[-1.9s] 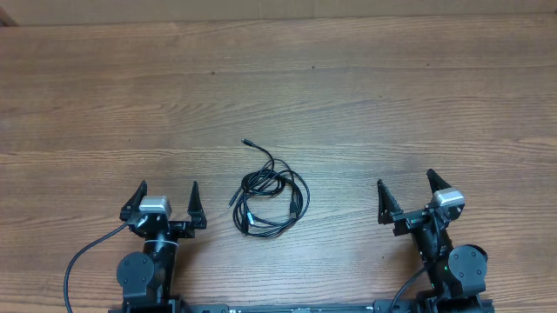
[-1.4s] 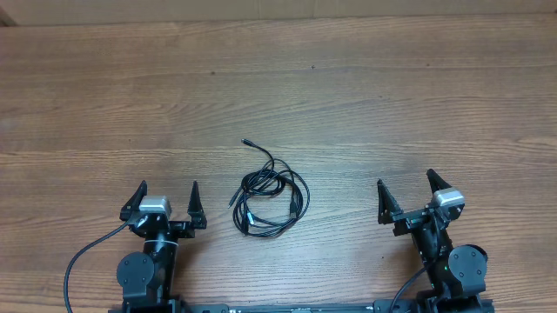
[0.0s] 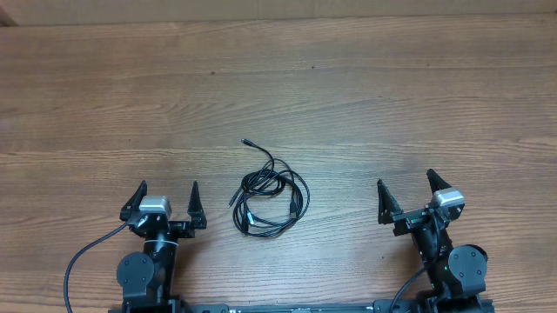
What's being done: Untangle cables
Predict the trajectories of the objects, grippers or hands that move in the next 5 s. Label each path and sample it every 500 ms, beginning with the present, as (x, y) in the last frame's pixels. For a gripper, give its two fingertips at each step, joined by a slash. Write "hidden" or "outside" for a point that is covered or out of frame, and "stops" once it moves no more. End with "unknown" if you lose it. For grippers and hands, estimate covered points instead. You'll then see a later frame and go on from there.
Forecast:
robot's left gripper: (147, 182)/(194, 183) (153, 184)/(198, 185) (144, 175)/(193, 175) (146, 161)/(193, 154) (171, 179)/(215, 160) (229, 196)/(259, 161) (241, 203)/(264, 165) (251, 205)/(272, 172) (247, 211)/(268, 178) (250, 205)/(270, 176) (250, 204)/(264, 183)

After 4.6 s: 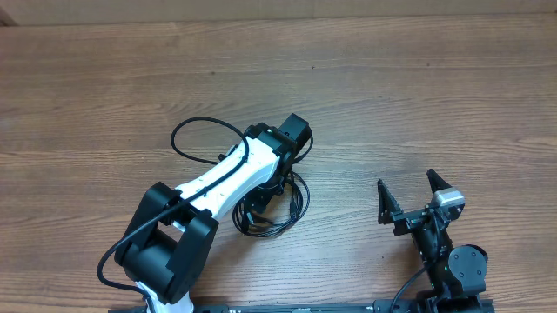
tangled black cables: (269, 195) (269, 195) (269, 196) (268, 197) (284, 166) (285, 160) (287, 155) (314, 149) (335, 149) (342, 151) (343, 151)
robot's left gripper: (251, 204)/(269, 177) (250, 204)/(264, 184) (255, 196)/(262, 186) (258, 190)/(258, 190) (281, 146)/(281, 146) (283, 134)/(283, 134) (284, 133)/(284, 133) (306, 124)/(307, 124) (337, 129)/(337, 130) (343, 133)/(343, 133) (343, 133)/(343, 133)
robot's right gripper: (382, 181)/(427, 171) (382, 181)/(427, 171) (382, 181)/(427, 171) (382, 181)/(427, 171) (382, 181)/(427, 171) (382, 181)/(427, 171) (381, 184)/(420, 176) (383, 196)/(422, 171) (381, 177)/(400, 182) (357, 164)/(364, 168) (356, 157)/(359, 158)

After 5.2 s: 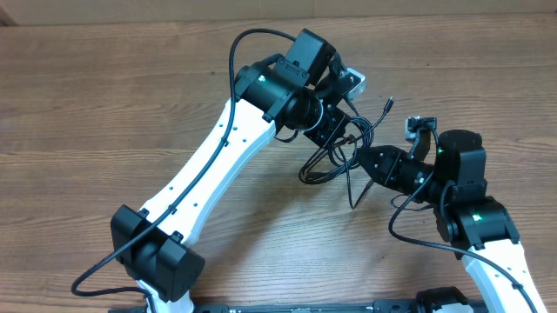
tangled black cables: (343, 151) (341, 152) (338, 151) (323, 152) (300, 151) (324, 153) (341, 160) (337, 159) (324, 154) (326, 156) (335, 158)
robot's left gripper: (343, 133)/(343, 133) (339, 126)/(339, 126) (319, 120)/(319, 120) (300, 128)/(300, 128) (290, 119)/(290, 119) (328, 132)/(328, 132) (341, 135)/(341, 135) (322, 122)/(323, 122) (297, 120)/(297, 119) (321, 131)/(321, 131) (338, 131)/(338, 131)
robot's right gripper: (356, 153)/(359, 154) (356, 154)/(356, 154) (352, 152)/(352, 152) (363, 158)/(363, 158) (369, 160)/(372, 162) (356, 151)/(371, 152) (360, 154)/(364, 154) (357, 156)/(357, 156) (353, 157)/(362, 158) stops

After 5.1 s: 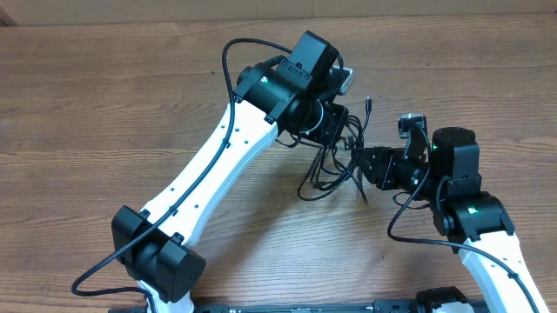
tangled black cables: (337, 158) (340, 162) (338, 161) (330, 158) (324, 151) (319, 145) (314, 143) (316, 148) (316, 149) (309, 163) (313, 169)
robot's left gripper: (338, 132)/(338, 132) (342, 136)/(342, 136) (331, 128)/(332, 128) (302, 125)/(302, 125) (291, 124)/(291, 124) (308, 121)/(308, 121) (301, 113)/(301, 114) (315, 124)/(315, 125) (321, 135)/(321, 135) (295, 117)/(295, 117) (319, 124)/(320, 124)
robot's right gripper: (355, 153)/(367, 153) (361, 152)/(365, 152) (360, 156)/(360, 156) (355, 158)/(355, 158) (348, 160)/(361, 159) (346, 162)/(363, 162) (335, 151)/(352, 145) (335, 145)/(351, 139) (363, 135)/(389, 142) (347, 127)/(372, 127) (339, 138)/(339, 137)

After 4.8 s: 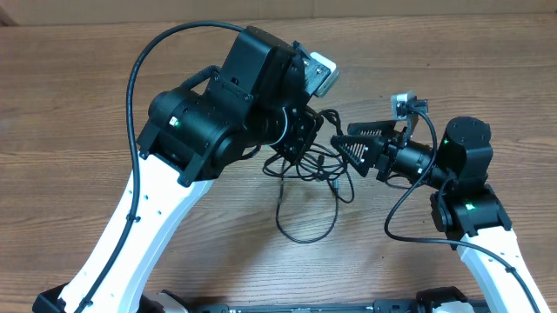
tangled black cables: (313, 166) (313, 174) (305, 169) (292, 162) (287, 157) (296, 156) (300, 156) (301, 158) (300, 161) (304, 167) (299, 165)
robot's left gripper: (315, 124)/(316, 124) (307, 116)/(308, 116) (268, 101)/(269, 101) (250, 90)/(250, 90) (251, 83)/(251, 83) (286, 80)/(286, 80) (297, 82)/(297, 82) (305, 87)/(306, 87) (270, 97)/(270, 97) (250, 111)/(250, 110) (230, 101)/(230, 101)
robot's right gripper: (334, 139)/(348, 128) (338, 140)/(338, 140) (338, 141)/(338, 141) (333, 150)/(342, 142) (331, 152)/(346, 141) (331, 152)/(348, 142) (327, 150)/(343, 147) (334, 147)/(334, 147) (328, 144)/(328, 144) (340, 130)/(340, 130) (364, 135)/(369, 139)

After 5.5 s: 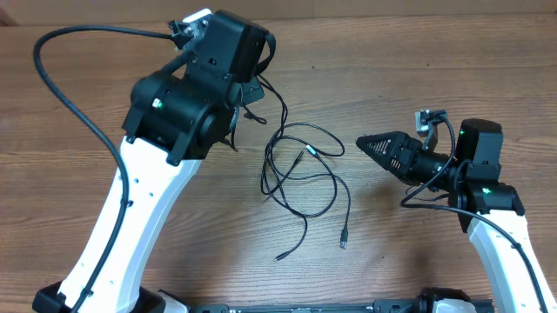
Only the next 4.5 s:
tangled black cables: (295, 163) (291, 163) (288, 162) (284, 161) stops
robot's left gripper: (226, 77)/(227, 76) (206, 80)/(239, 68) (185, 90)/(240, 72) (187, 107)/(240, 94) (220, 124)/(265, 118) (197, 123)/(241, 111) (151, 120)/(196, 102) stops
robot's right gripper: (359, 143)/(376, 154) (360, 143)/(378, 154) (360, 143)/(378, 154) (360, 144)/(378, 154) (361, 146)/(382, 157) (344, 155)/(370, 159) (294, 144)/(324, 138) (259, 151)/(286, 141) (251, 151)/(272, 144) (259, 154)/(259, 154)

